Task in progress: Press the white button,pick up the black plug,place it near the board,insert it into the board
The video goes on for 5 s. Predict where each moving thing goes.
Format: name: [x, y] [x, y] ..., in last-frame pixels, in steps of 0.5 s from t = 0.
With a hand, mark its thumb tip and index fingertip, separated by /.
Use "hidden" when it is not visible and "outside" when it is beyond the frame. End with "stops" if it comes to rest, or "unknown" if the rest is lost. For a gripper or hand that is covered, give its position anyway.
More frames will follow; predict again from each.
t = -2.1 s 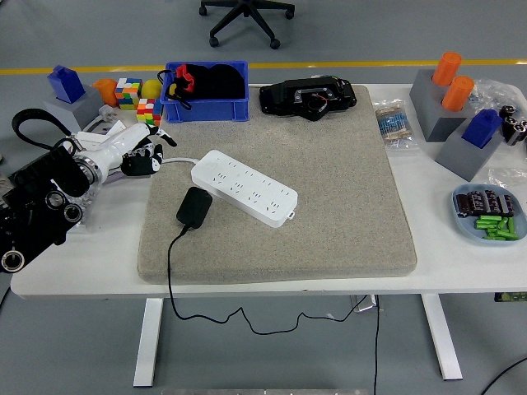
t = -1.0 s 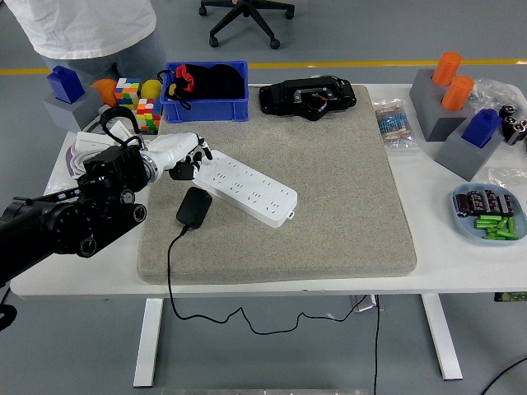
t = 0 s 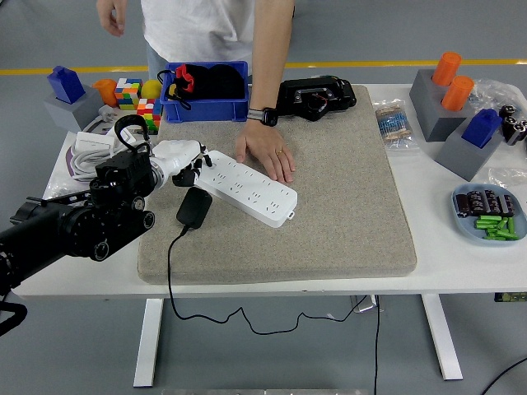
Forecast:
black plug adapter: [194, 207] [194, 207] [194, 207] [194, 207] [194, 207] [194, 207] [194, 207] [196, 205] [209, 182] [222, 179] [212, 180]
white and black robot hand: [198, 172]/[211, 165] [205, 156]/[220, 146] [188, 155]/[202, 132] [219, 187]/[197, 134] [220, 209]/[199, 154] [213, 224]/[197, 173] [210, 228]/[195, 185] [210, 224]/[196, 184] [223, 201]/[209, 160] [232, 198]/[225, 156] [221, 201]/[212, 159]
human hand on the left: [120, 29]/[120, 35] [131, 28]/[128, 33] [159, 49]/[158, 55] [158, 51]/[156, 57] stops

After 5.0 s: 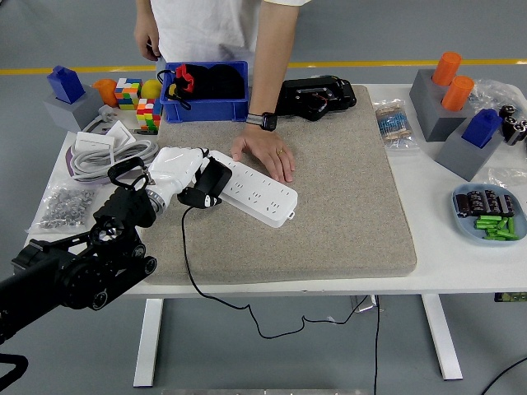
white and black robot hand: [221, 201]/[212, 159] [216, 198]/[207, 159] [214, 203]/[204, 164] [212, 202]/[203, 164] [208, 199]/[199, 163] [208, 198]/[201, 162] [206, 196]/[199, 159] [205, 199]/[202, 161] [206, 199]/[203, 161] [207, 200]/[203, 162] [209, 196]/[206, 157]

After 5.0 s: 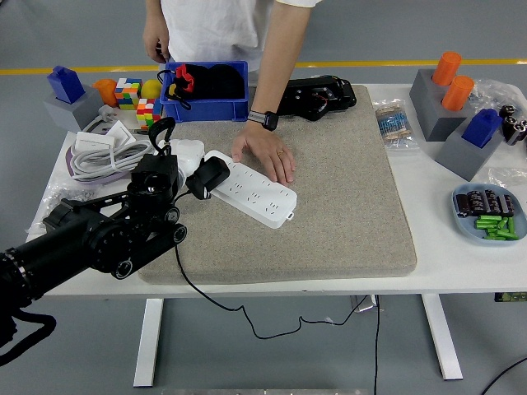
black plug adapter: [209, 174] [210, 177] [208, 177] [199, 177] [203, 166] [209, 145] [212, 128] [207, 124] [199, 118] [200, 134] [199, 155]
white and black robot hand: [209, 196]/[206, 157] [209, 198]/[207, 160] [207, 198]/[205, 160] [200, 200]/[195, 160] [204, 186]/[200, 148] [216, 166]/[204, 128] [224, 149]/[204, 114] [222, 145]/[198, 113] [222, 131]/[189, 106] [212, 156]/[193, 118] [202, 177]/[196, 138]
human hand on the left: [167, 58]/[164, 63] [158, 47]/[156, 55] [194, 148]/[183, 160] [195, 148]/[184, 161] [202, 138]/[190, 160] [208, 132]/[192, 161] [211, 128]/[192, 162] stops
human hand on the right: [236, 161]/[274, 181] [258, 184]/[299, 207] [258, 187]/[298, 208] [255, 186]/[294, 207] stops

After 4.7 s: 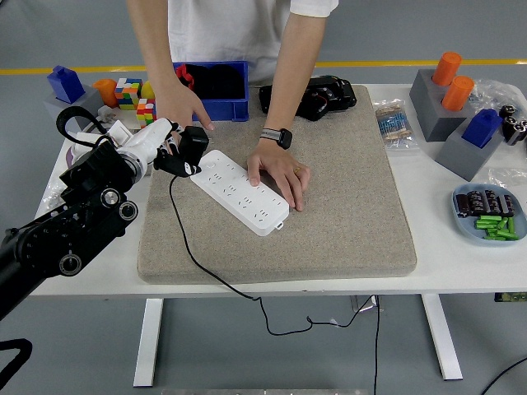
black plug adapter: [191, 148] [205, 160] [204, 167] [199, 168] [171, 140] [152, 120] [178, 137] [193, 154] [193, 168] [197, 165] [200, 165]
white and black robot hand: [200, 170]/[186, 132] [203, 182]/[203, 142] [199, 189]/[203, 151] [193, 189]/[198, 152] [170, 163]/[164, 126] [153, 144]/[142, 108] [178, 160]/[168, 124] [191, 177]/[183, 142] [192, 190]/[184, 155] [195, 188]/[188, 152] [197, 188]/[192, 152]
human hand on the left: [212, 128]/[192, 163] [212, 128]/[192, 163] [212, 128]/[192, 163] [212, 129]/[192, 163] [212, 128]/[192, 163] [222, 110]/[206, 142] [227, 87]/[219, 111] [209, 114]/[201, 130] [196, 138]/[189, 150] [197, 137]/[191, 149] [199, 135]/[192, 149]
human hand on the right: [254, 184]/[293, 207] [254, 186]/[291, 207] [255, 186]/[290, 208] [255, 187]/[290, 208] [255, 187]/[290, 208] [255, 187]/[290, 208] [256, 187]/[291, 208] [256, 184]/[291, 206] [253, 181]/[285, 205] [251, 183]/[280, 206] [250, 184]/[279, 207]

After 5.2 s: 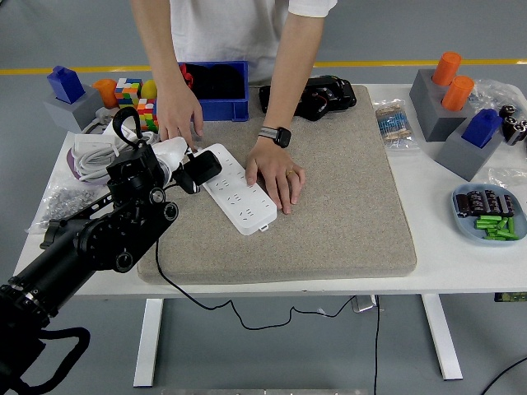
white and black robot hand: [198, 191]/[193, 156] [196, 190]/[190, 155] [195, 188]/[189, 152] [195, 188]/[189, 153] [196, 187]/[191, 152] [197, 187]/[192, 152] [197, 189]/[191, 153] [200, 187]/[192, 152] [206, 185]/[193, 151] [211, 184]/[193, 151] [204, 186]/[190, 151]

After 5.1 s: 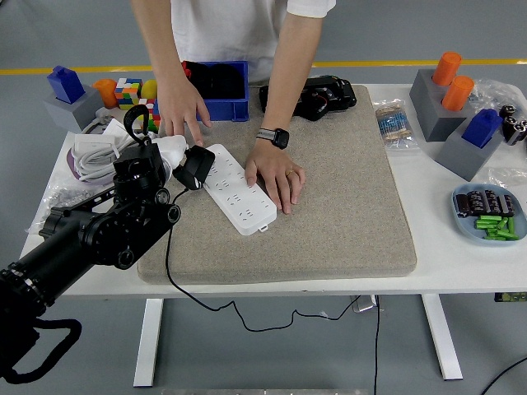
white and black robot hand: [202, 186]/[189, 151] [194, 187]/[190, 150] [194, 189]/[193, 152] [194, 191]/[193, 154] [193, 192]/[192, 156] [197, 194]/[192, 155] [202, 197]/[190, 153] [192, 195]/[189, 152] [180, 191]/[187, 156] [179, 189]/[187, 160] [182, 187]/[191, 160]

